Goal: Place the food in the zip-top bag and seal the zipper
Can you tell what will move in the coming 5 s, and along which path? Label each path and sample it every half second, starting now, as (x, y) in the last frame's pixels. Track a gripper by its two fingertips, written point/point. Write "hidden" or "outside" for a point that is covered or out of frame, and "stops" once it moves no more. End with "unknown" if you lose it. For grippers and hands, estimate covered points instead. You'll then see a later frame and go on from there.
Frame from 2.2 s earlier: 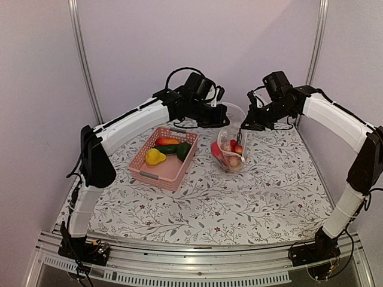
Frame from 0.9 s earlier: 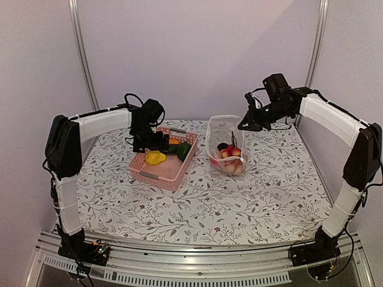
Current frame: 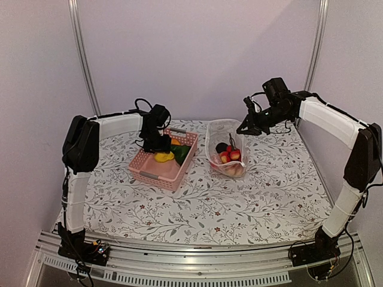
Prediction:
yellow pear: (163, 155) (164, 152) (184, 117) (225, 125) (217, 137) (211, 152) (212, 152) (213, 154) stops
dark green avocado: (182, 154) (182, 153) (178, 161) (178, 161) (178, 161) (178, 161) (178, 161) (178, 161) (177, 161) (178, 143) (186, 124)
robot's left gripper: (155, 152)/(168, 153) (155, 148)/(168, 148) (178, 109)/(189, 107) (214, 125)/(224, 126) (201, 133)/(218, 137) (196, 103)/(217, 106) (159, 128)/(175, 127) (164, 157)/(181, 157) (171, 163)/(184, 162) (169, 152)/(178, 151) (185, 115)/(192, 113)

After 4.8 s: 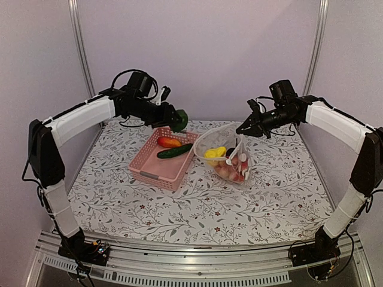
clear zip-top bag: (225, 151) (227, 153) (228, 155) (228, 154) (227, 153) (227, 148) (221, 140) (223, 146) (228, 151) stops
yellow pear: (214, 155) (215, 156) (216, 156) (216, 156) (216, 157) (215, 149) (213, 133) (220, 138) (225, 145) (221, 147) (216, 150)
dark green avocado: (178, 120) (200, 130) (221, 141) (227, 145) (227, 146) (230, 143) (230, 139) (231, 145) (232, 150) (231, 149) (229, 148)
robot's left gripper: (173, 124)/(181, 122) (213, 128)/(219, 128) (223, 146)/(231, 146) (212, 131)/(232, 132) (187, 138)/(201, 136) (200, 149)/(202, 149) (221, 116)/(221, 116) (219, 137)/(223, 136) (187, 109)/(204, 107) (155, 145)/(170, 147) (154, 153)/(169, 156)

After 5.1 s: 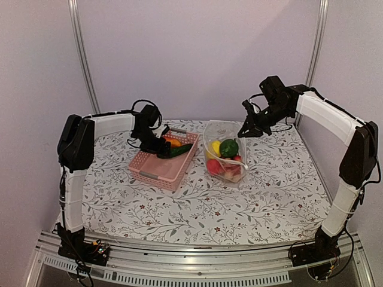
yellow pear: (215, 150) (215, 150) (215, 151) (215, 151) (215, 151) (215, 152) (215, 151) (216, 151) (214, 154) (213, 157) (213, 158)
dark green avocado: (229, 148) (229, 149) (229, 149) (229, 150) (229, 150) (229, 151) (229, 150) (230, 150) (227, 151) (224, 153) (222, 155)
green cucumber: (175, 151) (175, 152) (175, 152) (173, 151) (174, 151) (175, 152) (180, 140) (201, 134) (212, 154) (223, 170) (225, 164)
robot's left gripper: (155, 153)/(169, 156) (160, 156)/(169, 157) (160, 158)/(163, 158) (158, 148)/(170, 150) (160, 146)/(171, 151) (162, 157)/(171, 160) (169, 150)/(174, 151) (186, 145)/(194, 146) (200, 165)/(208, 166) (212, 177)/(219, 174) (228, 162)/(235, 154)
robot's right gripper: (239, 136)/(239, 136) (240, 137)/(240, 137) (239, 139)/(239, 139) (239, 140)/(239, 140) (241, 143)/(242, 143) (241, 143)/(241, 143) (242, 140)/(242, 140) (242, 140)/(242, 140) (240, 137)/(240, 137) (231, 137)/(231, 137) (230, 135)/(230, 135)

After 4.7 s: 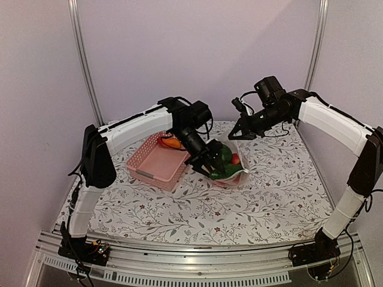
yellow pear: (214, 158) (212, 158) (217, 159) (221, 159) (225, 159) (220, 159) (216, 156) (217, 154) hidden hidden (219, 156)
dark green avocado: (223, 154) (222, 156) (226, 156) (229, 156) (231, 157) (229, 157) (225, 153) (224, 150) (231, 150) (233, 151) (229, 155)
green cucumber: (225, 171) (225, 159) (218, 164) (214, 169) (218, 170) (215, 168) (210, 164) (210, 162) (217, 161) (220, 161) (216, 165)
robot's left gripper: (216, 178)/(223, 173) (222, 154)/(231, 143) (205, 132)/(219, 120) (181, 166)/(197, 163) (197, 166)/(211, 163) (205, 151)/(221, 147) (183, 157)/(202, 152) (187, 165)/(196, 160) (197, 161)/(201, 158) (211, 150)/(211, 150) (205, 138)/(205, 138)
robot's right gripper: (230, 138)/(230, 138) (231, 134)/(231, 134) (235, 134)/(235, 134) (236, 139)/(236, 139) (235, 137)/(235, 137) (235, 136)/(235, 136) (233, 133)/(233, 133) (232, 128)/(232, 129) (232, 128)/(232, 128) (235, 128)/(235, 128) (240, 136)/(240, 136)

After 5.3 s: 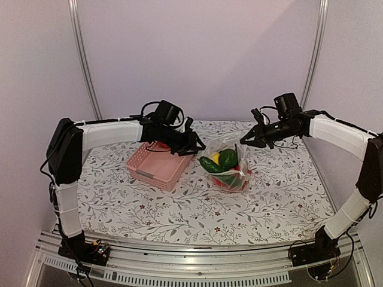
clear zip-top bag: (227, 161) (228, 163) (231, 160) (234, 160) (235, 163) (237, 163) (241, 161) (242, 160) (237, 154) stops
yellow pear: (218, 160) (218, 161) (221, 159) (225, 159) (226, 160) (226, 159) (234, 157) (238, 153) (236, 149) stops
dark green avocado: (228, 158) (228, 159) (232, 157) (236, 157) (236, 159) (238, 159) (243, 157) (243, 155) (241, 151) stops
green cucumber: (218, 170) (219, 172) (223, 170) (227, 170) (228, 172) (229, 170) (232, 165) (231, 160) stops
robot's left gripper: (198, 152)/(205, 148) (198, 156)/(208, 152) (208, 152)/(208, 152) (200, 153)/(208, 150) (208, 153)/(216, 151) (216, 148)/(216, 148) (218, 128)/(218, 128) (226, 130)/(226, 130) (215, 129)/(221, 122) (163, 113)/(176, 104) (158, 141)/(170, 131)
robot's right gripper: (242, 142)/(242, 142) (244, 145)/(245, 145) (246, 144)/(246, 144) (250, 141)/(250, 141) (250, 142)/(250, 142) (252, 142)/(252, 142) (251, 135)/(251, 135) (241, 147)/(241, 147) (243, 136)/(243, 137) (248, 134)/(248, 134) (248, 133)/(248, 133)

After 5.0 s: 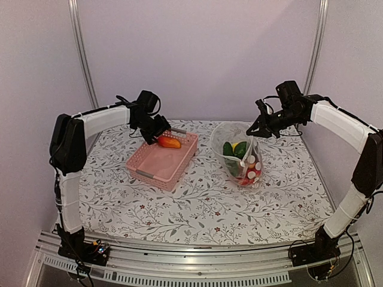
clear zip-top bag: (238, 153) (238, 153) (238, 154) (237, 154) (238, 154) (238, 155) (237, 157) (227, 160) (220, 169) (224, 173) (228, 173)
yellow pear: (236, 150) (236, 150) (236, 151) (236, 151) (236, 151) hidden hidden (225, 157) (213, 166) (212, 167) hidden
dark green avocado: (242, 151) (242, 151) (241, 151) (241, 151) (241, 151) (241, 151) (240, 151) (232, 156) (223, 164) (224, 166) hidden
green cucumber: (231, 159) (231, 159) (230, 160) (230, 160) (230, 160) (230, 161) (230, 162) (223, 168) (218, 178) (224, 182) (224, 184)
red-orange mango: (169, 142) (169, 142) (169, 142) (179, 118) (226, 129) (230, 147) (226, 151) (209, 161) (202, 174) (207, 182) hidden
robot's left gripper: (158, 141)/(170, 131) (161, 148)/(169, 138) (164, 143)/(169, 137) (173, 121)/(178, 115) (223, 124)/(227, 120) (228, 144)/(233, 140) (223, 147)/(239, 139) (211, 72)/(230, 78) (215, 136)/(224, 154) (214, 161)/(218, 181) (221, 186)/(222, 191)
robot's right gripper: (248, 133)/(248, 133) (248, 134)/(248, 134) (247, 136)/(247, 136) (248, 135)/(248, 135) (248, 135)/(248, 135) (248, 135)/(248, 135) (247, 135)/(247, 135) (242, 137)/(242, 137) (231, 142)/(231, 142) (231, 147)/(231, 147) (231, 148)/(231, 148)

